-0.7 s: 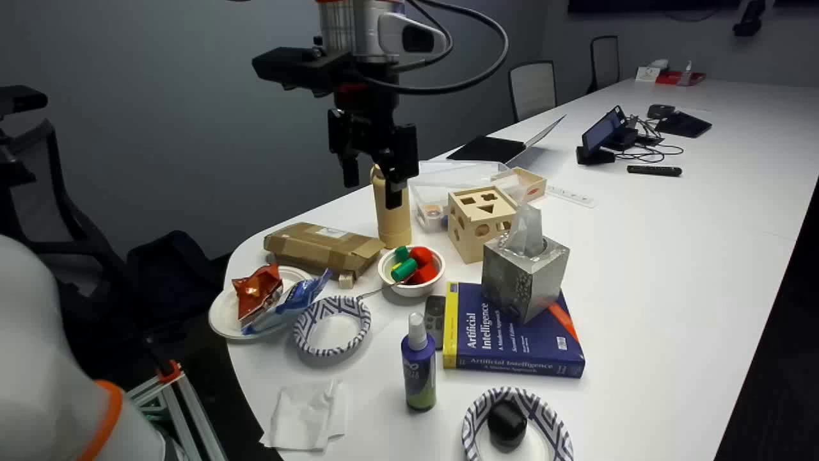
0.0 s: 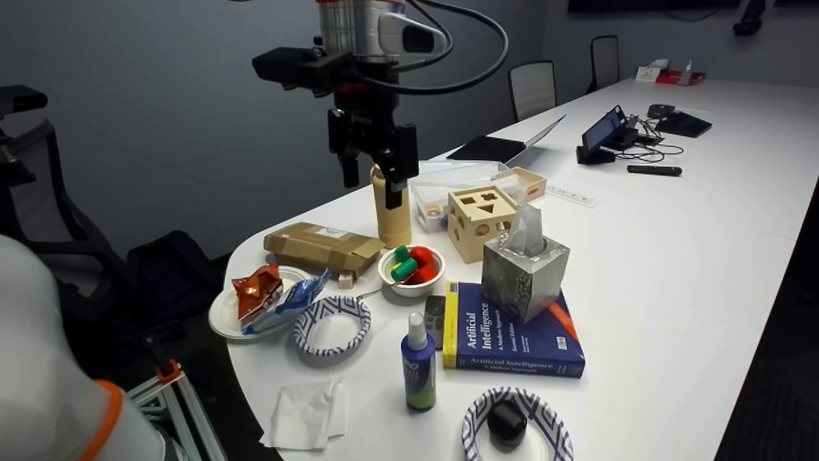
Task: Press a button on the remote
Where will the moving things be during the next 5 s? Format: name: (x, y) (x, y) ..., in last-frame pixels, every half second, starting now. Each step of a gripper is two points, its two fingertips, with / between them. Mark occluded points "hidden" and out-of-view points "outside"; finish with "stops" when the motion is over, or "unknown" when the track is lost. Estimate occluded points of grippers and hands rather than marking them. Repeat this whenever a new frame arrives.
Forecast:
gripper: (394, 208)/(354, 189) (395, 208)/(357, 188) (437, 209)/(415, 177) (459, 237)/(453, 203) (449, 269)/(460, 234) (428, 284)/(447, 256) (424, 295)/(433, 287) (426, 303)/(426, 303) (426, 313)/(426, 312) (427, 319)/(427, 318) (424, 322)/(424, 322)

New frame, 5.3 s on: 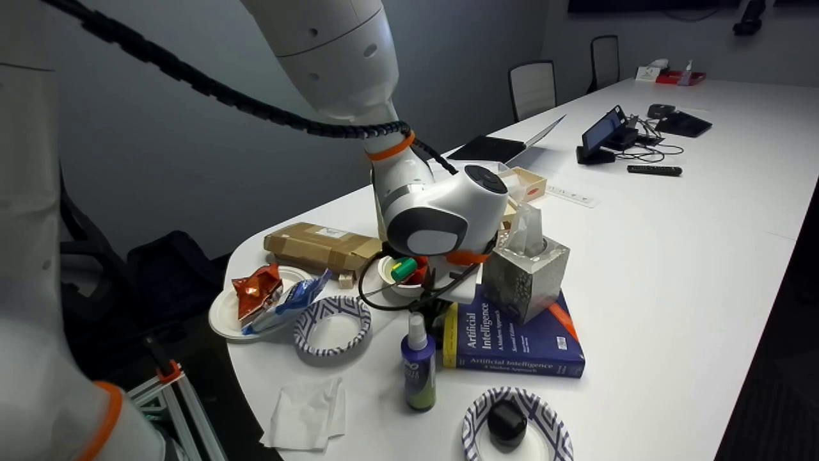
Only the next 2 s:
gripper: (424, 326)/(424, 326) (426, 323)/(427, 323) (428, 319)/(428, 319) (433, 319)/(434, 319) (425, 293)/(430, 290)

